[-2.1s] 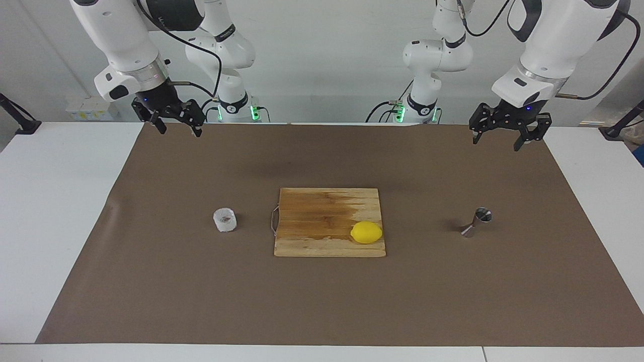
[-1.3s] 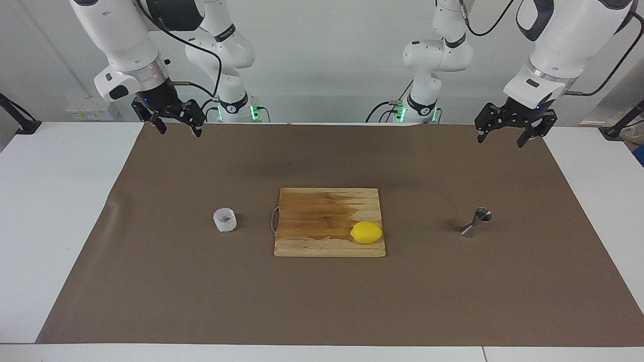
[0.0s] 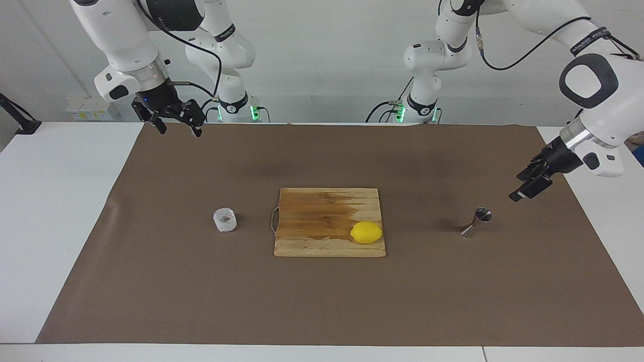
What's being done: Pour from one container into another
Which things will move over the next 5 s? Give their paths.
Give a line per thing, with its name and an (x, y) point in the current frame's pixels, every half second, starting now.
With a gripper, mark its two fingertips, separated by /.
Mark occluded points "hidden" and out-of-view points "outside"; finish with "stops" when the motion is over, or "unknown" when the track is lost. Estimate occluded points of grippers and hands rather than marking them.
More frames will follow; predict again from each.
metal jigger: (476, 222) (476, 222) (476, 222) (476, 222) (476, 222) (474, 222) (471, 221) (437, 217) (390, 212) (350, 208) (338, 210)
robot's left gripper: (530, 210)/(524, 187) (531, 231)/(519, 204) (505, 236)/(492, 211) (477, 236)/(464, 212) (480, 235)/(465, 212) (472, 230)/(467, 222) (474, 228)/(469, 222) (434, 228)/(430, 220) (390, 224)/(385, 216) (349, 219)/(344, 213) (338, 223)/(333, 217)

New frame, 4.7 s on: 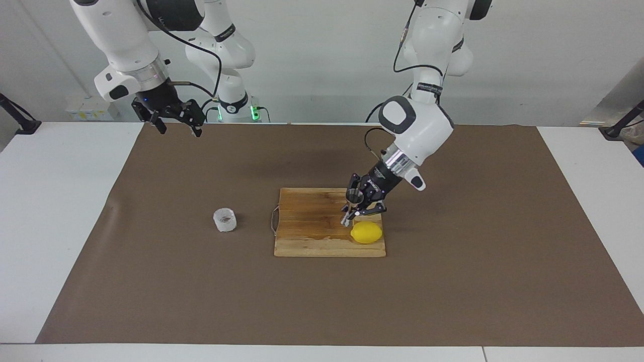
metal jigger: (350, 208) (330, 211) (325, 209) stops
robot's left gripper: (348, 222)/(343, 215) (331, 222)/(326, 215) (322, 218)/(318, 212) (323, 220)/(318, 213) (331, 224)/(317, 203) (329, 215)/(320, 194) (336, 205)/(333, 185) (354, 201)/(361, 185) (374, 204)/(393, 193) (429, 186)/(459, 184) (478, 155)/(513, 155)
robot's right gripper: (165, 131)/(198, 134) (165, 131)/(198, 134) (165, 131)/(198, 134) (165, 131)/(198, 134) (165, 131)/(198, 134) (165, 131)/(198, 134) (166, 129)/(198, 132) (162, 133)/(196, 122) (168, 154)/(192, 131) (183, 190)/(193, 163) (196, 218)/(202, 193)

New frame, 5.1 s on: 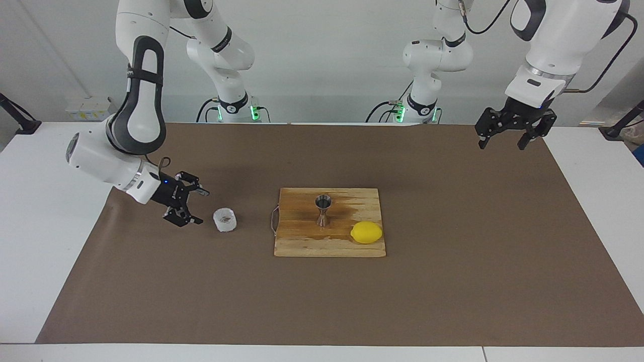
small white cup: (224, 219) (224, 219) (224, 219) (235, 217) (264, 201) (291, 187) (300, 183) (299, 181) (301, 189) stops
robot's right gripper: (201, 221)/(207, 196) (220, 230)/(223, 206) (231, 231)/(233, 212) (243, 226)/(246, 213) (272, 209)/(276, 195) (292, 200)/(295, 187) (304, 193)/(305, 182) (301, 193)/(301, 182) (304, 203)/(303, 191) stops

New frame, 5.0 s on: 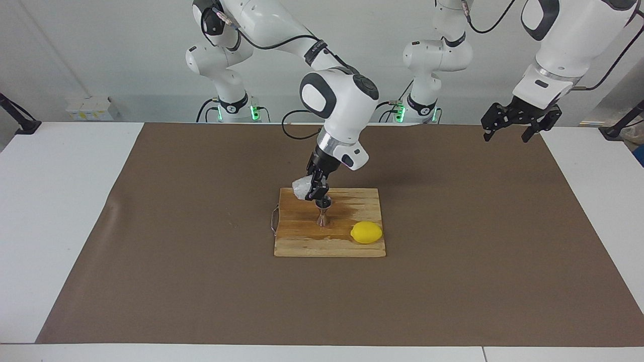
small white cup: (305, 188) (306, 189) (305, 188) (306, 189) (310, 190) (303, 186) (298, 186) (244, 205) (227, 210) (219, 214) (218, 214)
robot's right gripper: (307, 201)/(306, 190) (308, 202)/(307, 191) (306, 201)/(305, 189) (307, 201)/(306, 190) (310, 203)/(311, 192) (310, 198)/(311, 185) (274, 209)/(275, 195) (244, 217)/(247, 205) (234, 219)/(236, 207) (226, 225)/(230, 203) (225, 212)/(235, 187)

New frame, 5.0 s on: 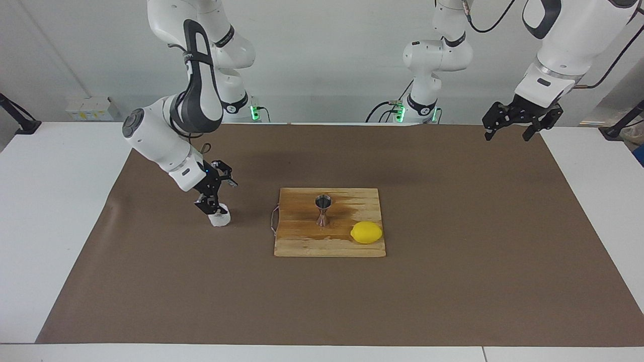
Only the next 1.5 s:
robot's right gripper: (226, 213)/(235, 188) (218, 205)/(236, 183) (204, 192)/(232, 181) (182, 151)/(215, 152)

